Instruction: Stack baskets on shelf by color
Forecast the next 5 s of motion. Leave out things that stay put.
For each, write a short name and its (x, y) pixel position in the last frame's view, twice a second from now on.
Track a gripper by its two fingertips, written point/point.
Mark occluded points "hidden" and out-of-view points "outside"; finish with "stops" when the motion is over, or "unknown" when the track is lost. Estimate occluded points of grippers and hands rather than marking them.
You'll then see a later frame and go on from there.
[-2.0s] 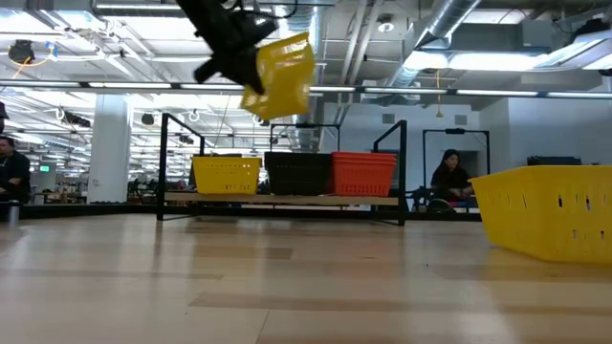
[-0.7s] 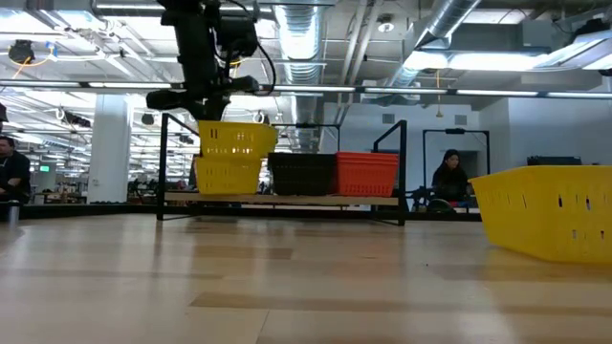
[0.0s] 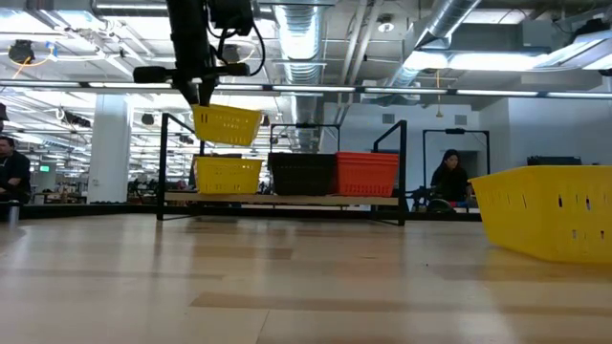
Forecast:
yellow plastic basket: (226, 125) (223, 140) (225, 153) (232, 163) (233, 167) (234, 171) stops
robot's left gripper: (201, 123)/(201, 123) (196, 137)/(196, 137) (198, 151)/(198, 151) (209, 149)/(215, 148) (208, 137)/(223, 133) (200, 66)/(212, 57) (194, 25)/(202, 16) (215, 22)/(220, 10) (232, 21)/(235, 9) (245, 31)/(248, 20) (259, 33)/(263, 22)
robot's right gripper: outside outside outside outside outside outside outside outside (408, 30)/(414, 38) (555, 60)/(567, 64) (579, 97)/(587, 99)

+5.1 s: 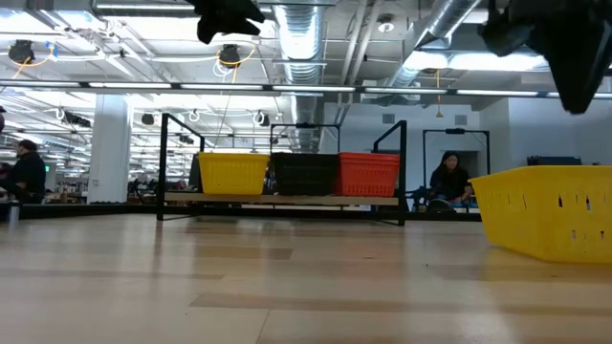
yellow plastic basket: (558, 213) (558, 213) (559, 213) (547, 213) (458, 147) (391, 29) (354, 31) (359, 12) (361, 3) (358, 4) (347, 10)
robot's left gripper: (259, 33)/(263, 22) (258, 33)/(263, 23) (258, 34)/(262, 23) (257, 36)/(261, 25) (256, 37)/(261, 25) (276, 15)/(282, 1) (320, 10)/outside (326, 25)/(332, 9) (319, 20)/(326, 7) (315, 18)/outside (316, 20)/outside
robot's right gripper: (575, 111)/(582, 113) (587, 166)/(593, 169) (576, 172)/(578, 178) (578, 235)/(575, 235) (465, 181)/(466, 181) (394, 17)/(394, 17) (364, 33)/(364, 33) (361, 2)/(361, 2) outside outside (346, 1)/(346, 1)

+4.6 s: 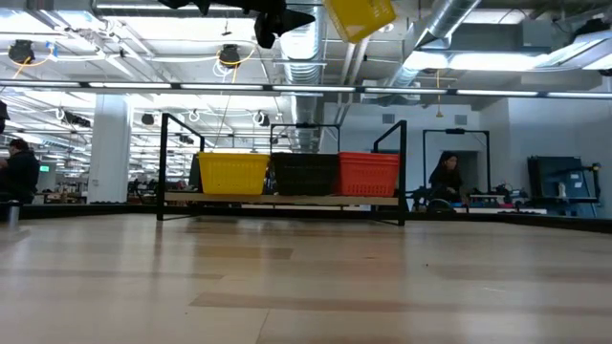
yellow plastic basket: (357, 4) (345, 11) (339, 9) (334, 4) (329, 0) (313, 28) (262, 26) (242, 21) (257, 29) (235, 87) (230, 113)
robot's left gripper: (314, 17)/outside (316, 27)/(329, 7) (320, 18)/(328, 7) (321, 13)/(321, 13) (320, 14)/(320, 14) (298, 46)/(299, 46) (255, 45)/(255, 45) (211, 31)/(211, 31) (235, 52)/(235, 52) (207, 98)/(207, 98) (215, 132)/(215, 132)
robot's right gripper: outside (345, 2)/(345, 2) outside outside outside outside outside outside outside stops

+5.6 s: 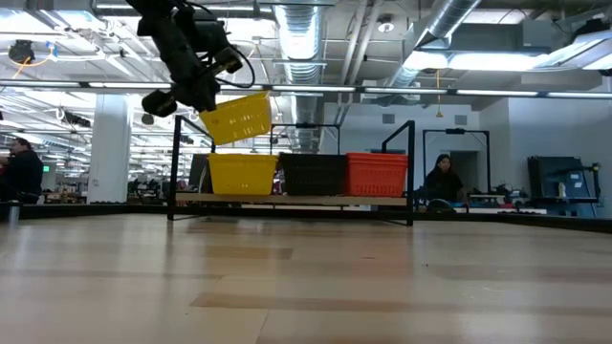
yellow plastic basket: (236, 118) (232, 125) (238, 130) (239, 136) (238, 142) (240, 154) (242, 167) stops
robot's left gripper: (215, 123)/(215, 123) (221, 122)/(221, 122) (219, 134)/(219, 134) (213, 139)/(213, 139) (212, 140)/(212, 140) (213, 140)/(221, 137) (220, 125)/(231, 117) (231, 16)/(238, 7) outside outside (177, 5)/outside
robot's right gripper: outside outside outside outside outside outside outside outside (287, 43)/(287, 43) (291, 96)/(291, 96) (238, 151)/(238, 151)

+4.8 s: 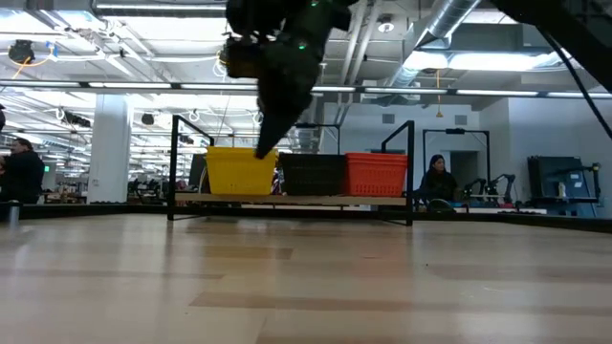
robot's right gripper: (266, 156)/(266, 156) (238, 150)/(238, 150) (230, 144)/(230, 144) (230, 163)/(230, 163) (222, 182)/(222, 182) (212, 136)/(212, 136) (208, 144)/(208, 144) (210, 161)/(210, 161) (208, 155)/(208, 155) (224, 89)/(224, 89) (301, 143)/(301, 143)

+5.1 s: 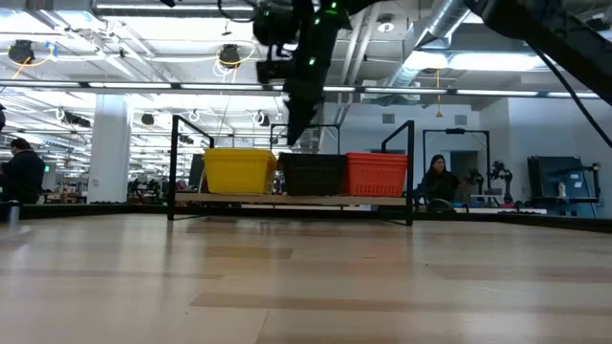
stack of black baskets: (313, 175) (313, 175) (313, 175) (308, 175) (303, 174) (298, 174) stops
robot's right gripper: (296, 146)/(296, 146) (269, 145)/(269, 145) (316, 163)/(316, 163) (276, 152)/(276, 152) (297, 158)/(297, 158) (274, 160)/(274, 160) (294, 166)/(294, 166) (328, 128)/(328, 128) (365, 147)/(365, 147) (356, 154)/(356, 154) (344, 156)/(344, 156)

